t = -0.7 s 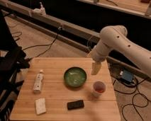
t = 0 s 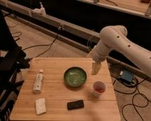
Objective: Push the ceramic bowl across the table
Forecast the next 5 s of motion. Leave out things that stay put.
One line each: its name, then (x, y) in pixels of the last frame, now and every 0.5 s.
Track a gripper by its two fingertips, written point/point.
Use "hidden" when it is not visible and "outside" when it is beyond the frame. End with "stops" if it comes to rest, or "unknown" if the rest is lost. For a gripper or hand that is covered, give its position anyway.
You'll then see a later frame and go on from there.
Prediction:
robot's right gripper: (93, 74)/(89, 58) (93, 74)/(89, 58) (92, 73)/(89, 60) (91, 68)/(90, 65) (91, 65)/(91, 64) (95, 67)/(95, 66) (97, 70)/(97, 69) (97, 72)/(97, 71) (96, 77)/(95, 76) (93, 80)/(93, 79) (89, 80)/(89, 79)

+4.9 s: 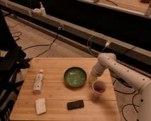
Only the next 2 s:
green ceramic bowl: (75, 77) (69, 77) (62, 76) (56, 76) (53, 76)
robot's right gripper: (91, 80)/(91, 79) (84, 80)/(84, 79) (76, 78)/(76, 77) (70, 78)/(69, 77) (65, 77)/(64, 76)

